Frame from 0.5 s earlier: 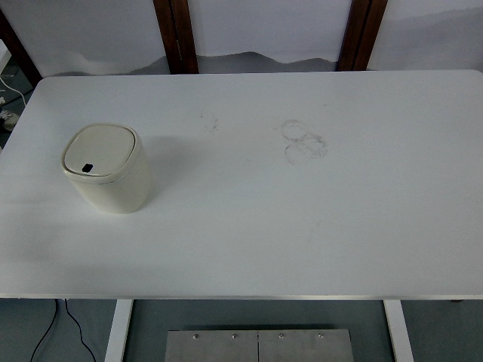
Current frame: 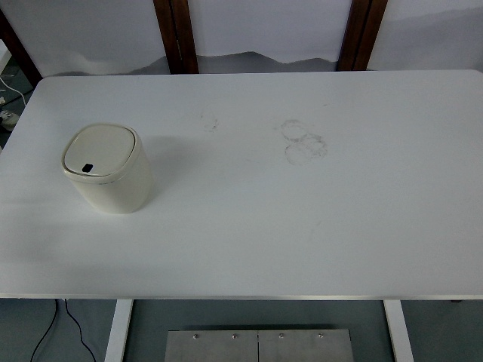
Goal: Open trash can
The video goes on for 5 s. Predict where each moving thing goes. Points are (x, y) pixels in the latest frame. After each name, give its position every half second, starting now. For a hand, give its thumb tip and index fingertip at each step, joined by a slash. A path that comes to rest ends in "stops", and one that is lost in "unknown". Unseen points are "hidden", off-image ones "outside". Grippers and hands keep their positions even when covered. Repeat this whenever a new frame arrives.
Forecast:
black and white robot hand: outside outside outside outside (10, 57)/(22, 63) (51, 46)/(56, 53) (94, 69)/(90, 67) (96, 111)/(91, 94) (93, 155)/(88, 133) (87, 175)/(80, 156) (90, 181)/(83, 163)

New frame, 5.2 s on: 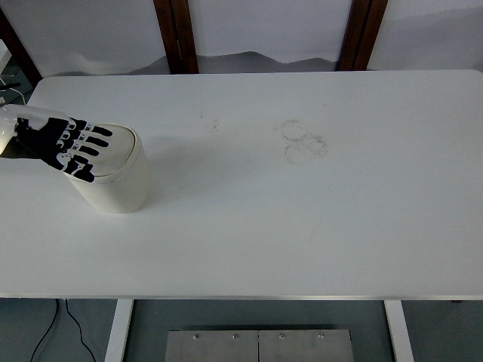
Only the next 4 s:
cream trash can lid: (100, 150) (100, 150) (100, 143) (100, 109) stops
black and white robot hand: (93, 180)/(87, 162) (97, 180)/(92, 163) (99, 166)/(96, 149) (96, 93)/(97, 74) outside outside outside outside outside

